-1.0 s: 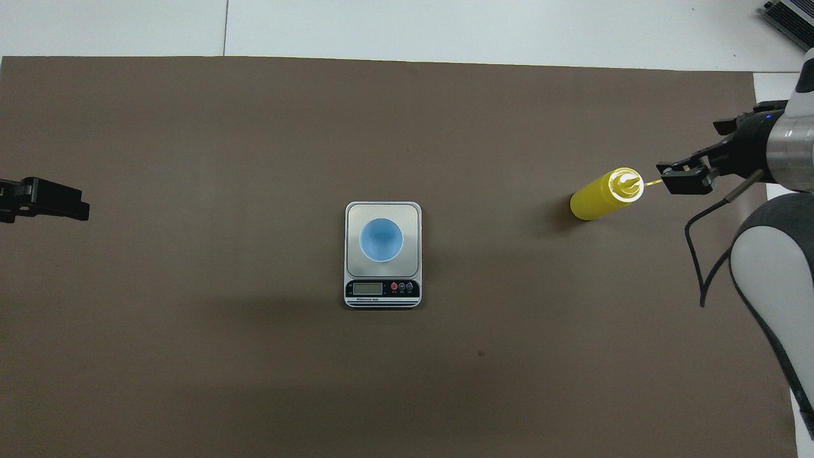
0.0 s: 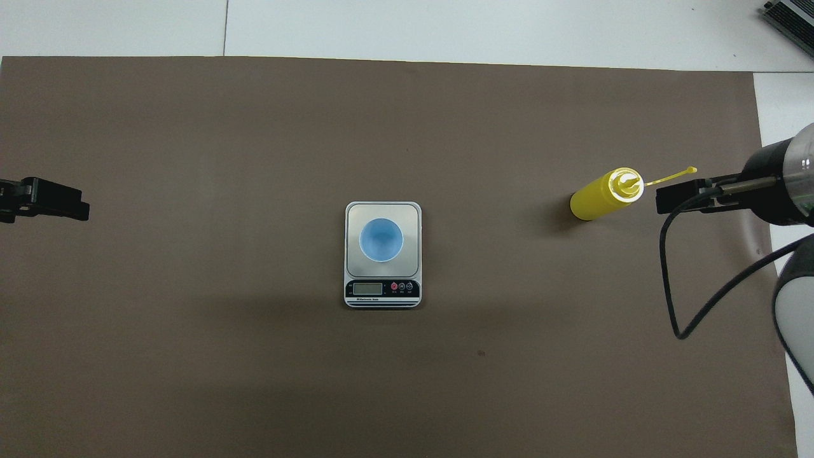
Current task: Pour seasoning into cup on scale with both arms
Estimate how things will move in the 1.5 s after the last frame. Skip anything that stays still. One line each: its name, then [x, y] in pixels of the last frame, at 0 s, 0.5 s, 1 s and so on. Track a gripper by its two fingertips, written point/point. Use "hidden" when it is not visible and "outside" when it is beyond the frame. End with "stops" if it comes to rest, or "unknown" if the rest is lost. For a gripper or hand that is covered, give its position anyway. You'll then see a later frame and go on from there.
robot's right gripper: [736, 197]/[663, 204] [734, 199]/[661, 204] [756, 199]/[683, 201] [753, 205]/[679, 202]

